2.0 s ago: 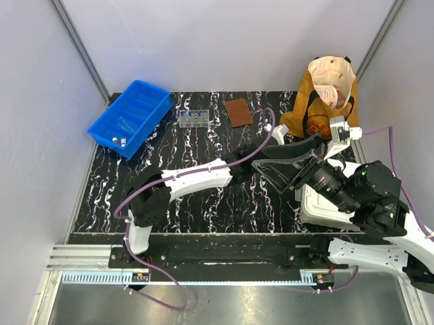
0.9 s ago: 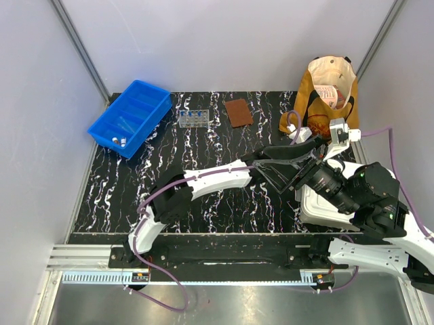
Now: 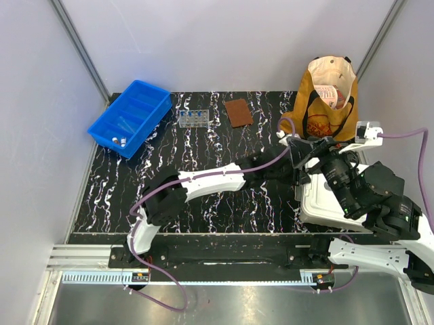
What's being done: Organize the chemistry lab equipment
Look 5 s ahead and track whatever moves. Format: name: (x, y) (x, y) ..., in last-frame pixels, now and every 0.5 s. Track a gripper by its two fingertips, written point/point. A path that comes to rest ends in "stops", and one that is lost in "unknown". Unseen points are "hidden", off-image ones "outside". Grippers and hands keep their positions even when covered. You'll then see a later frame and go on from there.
robot's left gripper: (300, 178)/(309, 179) (299, 178)/(304, 179) (275, 190)/(281, 191) (250, 189)/(257, 188) (238, 185)/(246, 185) (236, 188)/(244, 188) (240, 189)/(248, 189) (262, 175)/(278, 178) (283, 185)/(299, 189) (297, 184)/(313, 191) (301, 179)/(314, 184)
robot's right gripper: (287, 136)/(307, 136) (293, 139)/(314, 141) (288, 136)/(310, 138) (303, 139)/(323, 145) (304, 156)/(321, 161) (298, 158)/(313, 160) (296, 159)/(310, 160) (317, 152)/(326, 155) (332, 166)/(338, 171) (331, 165)/(336, 170) (328, 164)/(333, 168)

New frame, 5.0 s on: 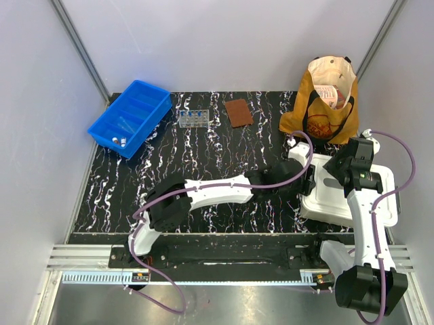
white lidded storage box: (349, 192) (349, 192) (344, 192) (337, 191) (332, 190) (328, 194) (322, 189) (315, 185) (310, 185) (306, 184) (302, 181)
robot's left gripper: (301, 179)/(314, 184) (302, 178)/(314, 182) (303, 178)/(313, 181) (288, 176)/(296, 178) (281, 176)/(290, 178) (282, 175)/(294, 179) (276, 171)/(291, 176) (268, 169)/(282, 173) (259, 169)/(273, 172) (259, 170)/(272, 172) (255, 168)/(268, 171)
robot's right gripper: (328, 164)/(333, 168) (326, 164)/(331, 168) (323, 161)/(329, 165) (318, 146)/(336, 158) (333, 153)/(352, 164) (325, 161)/(339, 171) (317, 156)/(330, 163) (307, 147)/(322, 156) (348, 158)/(367, 176) (348, 173)/(361, 194) (341, 168)/(350, 189)

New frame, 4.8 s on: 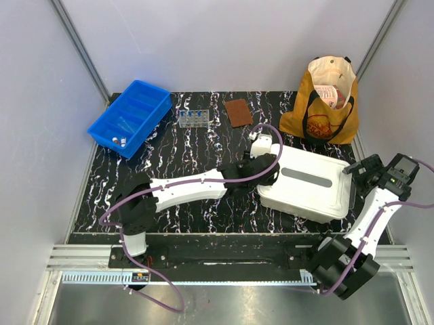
white lidded storage box: (304, 183) (298, 179) (297, 179) (297, 178) (296, 176) (297, 175) (310, 177) (323, 182) (339, 198) (339, 202) (338, 202)
robot's left gripper: (256, 169)/(270, 172) (253, 167)/(266, 170) (254, 167)/(265, 169) (254, 166)/(265, 168) (255, 166)/(265, 168) (255, 165)/(266, 167) (266, 170)/(277, 173) (280, 174)/(292, 176) (300, 188)/(311, 191) (275, 167)/(293, 173) (211, 158)/(233, 169)
robot's right gripper: (345, 171)/(356, 193) (338, 166)/(347, 186) (337, 163)/(345, 181) (336, 165)/(343, 180) (335, 167)/(342, 178) (335, 167)/(342, 176) (344, 161)/(357, 175) (356, 169)/(372, 184) (357, 142)/(378, 160) (327, 141)/(347, 155) (296, 161)/(315, 168)

